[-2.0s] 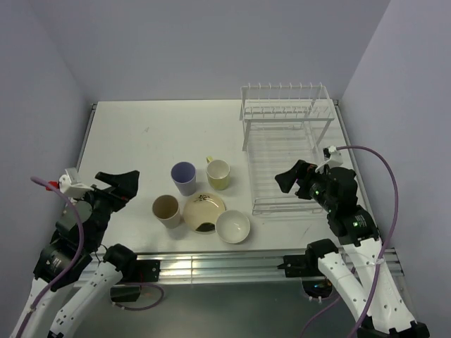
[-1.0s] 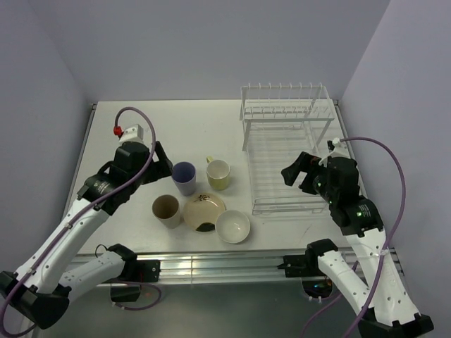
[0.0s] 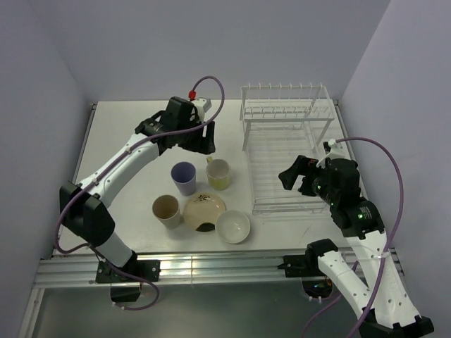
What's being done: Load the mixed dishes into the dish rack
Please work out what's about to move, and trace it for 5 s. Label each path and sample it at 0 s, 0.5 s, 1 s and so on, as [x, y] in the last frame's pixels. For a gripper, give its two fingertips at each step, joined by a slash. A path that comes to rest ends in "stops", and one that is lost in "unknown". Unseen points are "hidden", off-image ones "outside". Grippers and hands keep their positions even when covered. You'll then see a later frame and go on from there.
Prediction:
yellow-green mug: [218, 174] [218, 174] [218, 174] [216, 170] [213, 165] [213, 162] [216, 175] [215, 184] stops
robot's left gripper: [198, 146]/[214, 150] [206, 156]/[217, 158] [203, 166]/[214, 169] [206, 172]/[214, 173] [208, 169]/[209, 169] [196, 137]/[198, 137] [206, 172]/[207, 173] [205, 174]/[205, 176] [206, 173]/[206, 175] [208, 171]/[207, 173] [208, 169]/[209, 171]
robot's right gripper: [280, 174]/[302, 178] [280, 174]/[302, 178] [281, 174]/[303, 178] [281, 174]/[303, 178] [281, 175]/[303, 178] [271, 174]/[291, 175] [256, 174]/[262, 172] [254, 185]/[248, 181] [248, 190]/[239, 185] [231, 184]/[223, 181] [221, 178]/[215, 177]

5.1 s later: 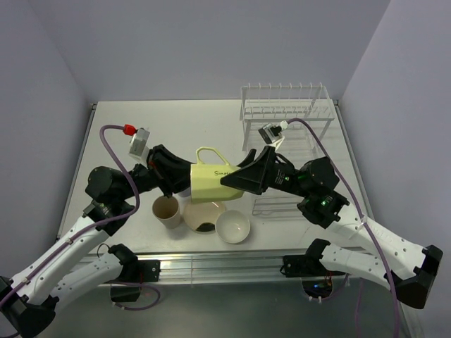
yellow-green mug: [216, 181] [217, 183] [217, 188] [223, 188] [233, 183] [248, 172] [272, 164] [278, 165] [271, 168] stops
robot's left gripper: [208, 169]/[208, 171] [211, 171]/[211, 173] [213, 162]/[215, 177] [201, 156]/[209, 173] [192, 160]/[204, 174] [179, 163]/[197, 168] [179, 167]/[197, 171] [181, 170]/[198, 175] [184, 175]/[200, 181] stops
robot's right gripper: [220, 178]/[215, 177] [221, 182]/[216, 181] [221, 188]/[219, 188] [227, 187]/[226, 187] [238, 179]/[240, 181] [248, 167]/[260, 173] [267, 158]/[286, 165] [272, 158]/[291, 167] [265, 160]/[284, 169] [264, 162]/[283, 171] [264, 158]/[283, 166]

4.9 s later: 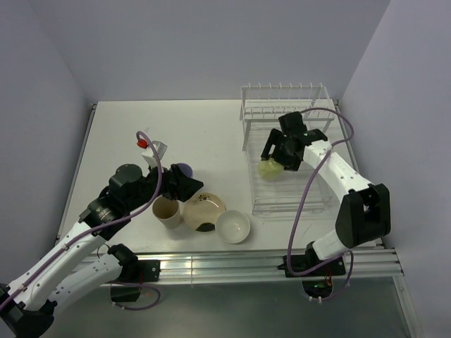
yellow-green mug: [271, 167] [270, 168] [269, 169] [268, 168] [268, 168] [269, 167] [269, 164] [269, 161] [267, 156] [265, 151] [263, 145]
robot's left gripper: [186, 177]/[202, 182] [187, 177]/[202, 183] [187, 179]/[203, 184] [189, 180]/[204, 185] [189, 182]/[204, 186] [194, 185]/[206, 189] [194, 185]/[207, 189] [194, 185]/[207, 189] [194, 185]/[207, 189] [197, 193]/[211, 196] [201, 202]/[216, 205]
robot's right gripper: [264, 159]/[284, 167] [264, 161]/[283, 168] [262, 161]/[281, 168] [260, 161]/[282, 168] [262, 158]/[284, 164] [276, 177]/[276, 177] [273, 183]/[273, 183] [266, 176]/[266, 176] [263, 173]/[263, 173] [261, 167]/[261, 167] [260, 160]/[260, 160]

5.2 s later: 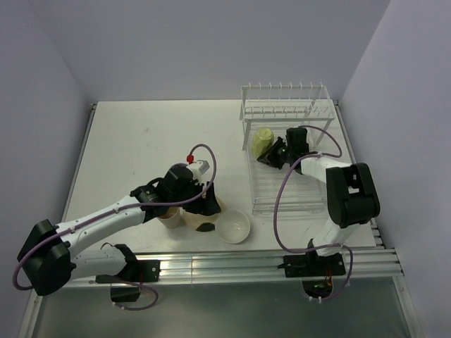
white and tan bowl: [233, 226] [233, 226] [233, 226] [233, 223] [226, 212] [225, 206] [227, 203] [229, 202] [231, 202] [234, 201] [238, 203]
robot's left gripper: [205, 206]/[220, 209] [207, 212]/[222, 215] [215, 218]/[223, 220] [221, 218]/[222, 218] [214, 207]/[215, 207] [216, 196]/[217, 197] [217, 195]/[219, 195] [219, 194]/[220, 194] [221, 192]/[222, 193] [223, 191]/[224, 191] [227, 182]/[236, 186]
robot's right gripper: [259, 159]/[259, 159] [258, 158]/[258, 158] [267, 164]/[267, 164] [266, 171]/[281, 177] [260, 186]/[275, 190] [241, 202]/[251, 201] [238, 202]/[247, 200] [234, 202]/[246, 200] [232, 202]/[243, 201] [233, 199]/[242, 200] [238, 201]/[248, 202]

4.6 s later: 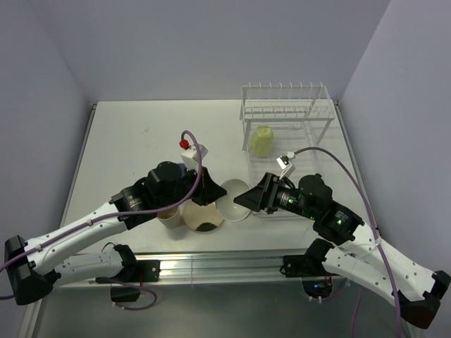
white and tan bowl: [235, 200] [240, 203] [253, 195] [274, 170] [287, 167] [291, 167] [291, 171] [291, 173] [289, 174] [286, 176] [284, 177]
robot's left gripper: [225, 190]/[226, 191] [227, 182]/[237, 187] [216, 178]/[228, 182] [214, 181]/[226, 185] [214, 184]/[225, 188] [215, 186]/[226, 191] [212, 188]/[224, 192] stops
robot's right gripper: [234, 199]/[243, 200] [240, 200]/[249, 202] [252, 192]/[266, 194] [273, 167]/[292, 170] [285, 164]/[304, 167] [291, 164]/[308, 163] [290, 171]/[305, 169] [290, 171]/[304, 169] [284, 173]/[303, 170] [278, 176]/[299, 172] [274, 177]/[296, 172]

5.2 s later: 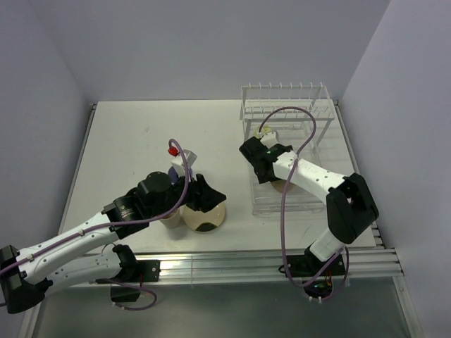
white and tan bowl: [283, 177] [281, 176] [282, 179] [284, 180] [285, 181] [285, 180] [286, 173] [289, 162] stops
robot's left gripper: [214, 191]/[225, 196] [214, 191]/[226, 196] [215, 192]/[227, 197] [216, 192]/[227, 197] [217, 192]/[228, 197] [217, 192]/[228, 197] [214, 193]/[226, 197] [209, 204]/[221, 207] [208, 206]/[219, 208] [208, 218]/[222, 221] [209, 228]/[225, 233]
robot's right gripper: [273, 177]/[295, 172] [270, 176]/[293, 171] [270, 179]/[292, 172] [270, 176]/[293, 170] [276, 177]/[285, 176] [283, 188]/[283, 188] [288, 189]/[288, 189] [292, 178]/[292, 178] [286, 171]/[286, 171] [272, 171]/[293, 172] [282, 179]/[302, 180]

